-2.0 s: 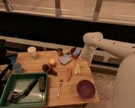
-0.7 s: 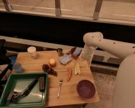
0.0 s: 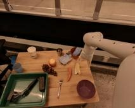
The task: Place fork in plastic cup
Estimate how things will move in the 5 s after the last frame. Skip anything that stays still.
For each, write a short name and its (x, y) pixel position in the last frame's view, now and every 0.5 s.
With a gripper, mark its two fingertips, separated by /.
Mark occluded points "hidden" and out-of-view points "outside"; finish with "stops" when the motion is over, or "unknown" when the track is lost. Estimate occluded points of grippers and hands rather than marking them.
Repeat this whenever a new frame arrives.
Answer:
metal fork: (60, 89) (60, 89) (60, 89) (60, 89) (60, 89) (60, 89) (60, 89) (60, 89) (59, 89) (58, 85) (58, 79)
robot's right gripper: (78, 62)/(90, 67) (77, 63)/(89, 66) (66, 67)/(78, 70) (57, 71)/(69, 72) (56, 71)/(68, 72) (54, 75)/(66, 75) (55, 78)/(67, 78) (56, 79)/(65, 80) (59, 80)/(63, 80) (60, 77)/(64, 78) (61, 72)/(65, 72)

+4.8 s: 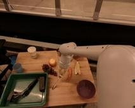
metal fork: (57, 82) (60, 75) (61, 67) (58, 58) (50, 54) (44, 52) (40, 51) (30, 51) (23, 53) (19, 56) (16, 59)
robot's right gripper: (61, 74)/(65, 75) (62, 69)/(66, 70) (65, 61)/(69, 61) (60, 52)/(65, 52) (46, 45)/(51, 45) (43, 45)/(48, 45) (42, 44)/(47, 44) (31, 43)/(36, 43) (20, 49)/(24, 49) (14, 53)/(19, 53) (18, 52)/(22, 52)

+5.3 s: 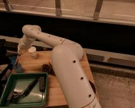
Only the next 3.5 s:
metal fork: (18, 61) (18, 62) (18, 62) (18, 62) (18, 63) (17, 64) (16, 65) (16, 66)
blue plastic cup: (18, 68) (18, 68) (17, 68) (18, 68) (17, 68) (16, 68) (16, 69) (15, 69)
robot's right gripper: (20, 53)/(24, 53) (20, 55)/(25, 55) (20, 55)/(24, 55) (19, 55)/(24, 55) (20, 56)/(24, 56) (19, 58)/(24, 57) (14, 59)/(26, 58) (13, 59)/(28, 58)

